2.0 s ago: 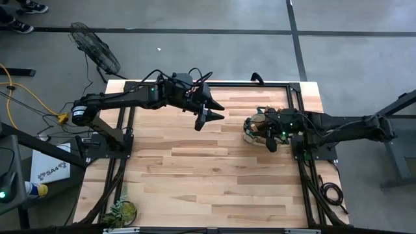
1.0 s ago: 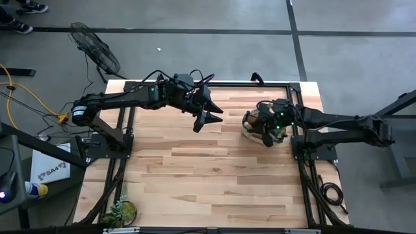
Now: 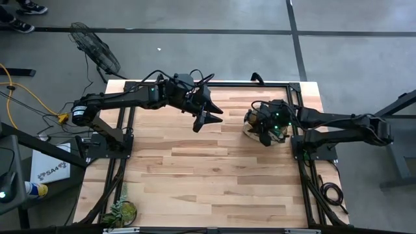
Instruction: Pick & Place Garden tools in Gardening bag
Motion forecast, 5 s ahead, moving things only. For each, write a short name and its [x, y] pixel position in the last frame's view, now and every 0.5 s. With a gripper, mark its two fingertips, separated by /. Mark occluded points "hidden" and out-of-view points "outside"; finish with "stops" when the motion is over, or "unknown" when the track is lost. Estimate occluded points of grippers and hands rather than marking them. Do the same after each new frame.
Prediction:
robot's left gripper: [223, 113]/[223, 121] [223, 115]/[222, 122] [223, 115]/[222, 122] [222, 116]/[221, 124] [217, 115]/[217, 123] [214, 114]/[213, 122] stops
robot's right gripper: [247, 130]/[247, 128] [248, 127]/[249, 123] [248, 125]/[249, 122] [245, 125]/[246, 120] [244, 131]/[246, 122] [238, 131]/[240, 121] [238, 129]/[240, 124] [239, 128]/[240, 126] [245, 125]/[246, 123] stops

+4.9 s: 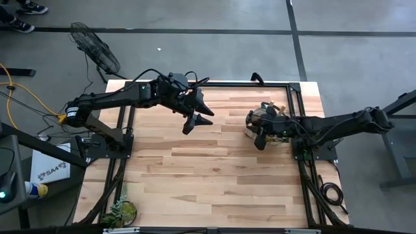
robot's right gripper: [246, 126]/[247, 124] [247, 125]/[250, 120] [253, 120]/[254, 118] [251, 118]/[251, 118] [242, 122]/[242, 122] [241, 127]/[241, 127] [249, 128]/[249, 128] [244, 125]/[244, 125] [247, 128]/[247, 128] [255, 130]/[255, 130] [266, 129]/[266, 129]

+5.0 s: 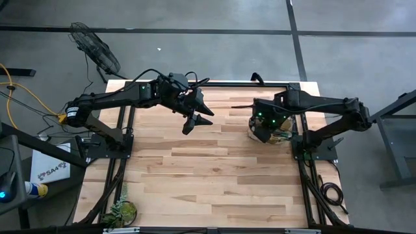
robot's left gripper: [214, 116]/[213, 124] [214, 116]/[213, 124] [213, 117]/[212, 125] [214, 124]/[213, 131] [209, 124]/[207, 131] [200, 121]/[199, 128] [197, 120]/[196, 126] [197, 119]/[196, 126] [188, 116]/[188, 123] [175, 116]/[175, 122] [170, 115]/[171, 120]
robot's right gripper: [266, 129]/[266, 129] [266, 125]/[266, 125] [270, 116]/[270, 116] [269, 122]/[269, 122] [270, 126]/[270, 126] [270, 128]/[270, 128] [271, 130]/[271, 130] [273, 130]/[273, 130] [276, 124]/[276, 124] [277, 125]/[277, 125] [274, 132]/[274, 132]

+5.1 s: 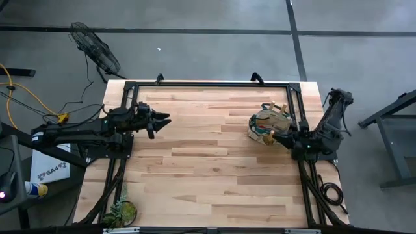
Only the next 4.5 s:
robot's left gripper: [170, 115]/[171, 120] [170, 115]/[171, 120] [170, 115]/[171, 120] [170, 116]/[171, 120] [169, 114]/[171, 119] [169, 115]/[171, 119] [169, 117]/[171, 121] [170, 118]/[171, 122] [165, 115]/[165, 123] [155, 121]/[154, 130]
robot's right gripper: [273, 135]/[273, 135] [267, 135]/[267, 135] [260, 139]/[260, 139] [264, 138]/[264, 138] [266, 139]/[266, 139] [263, 138]/[263, 138] [262, 135]/[262, 135] stops

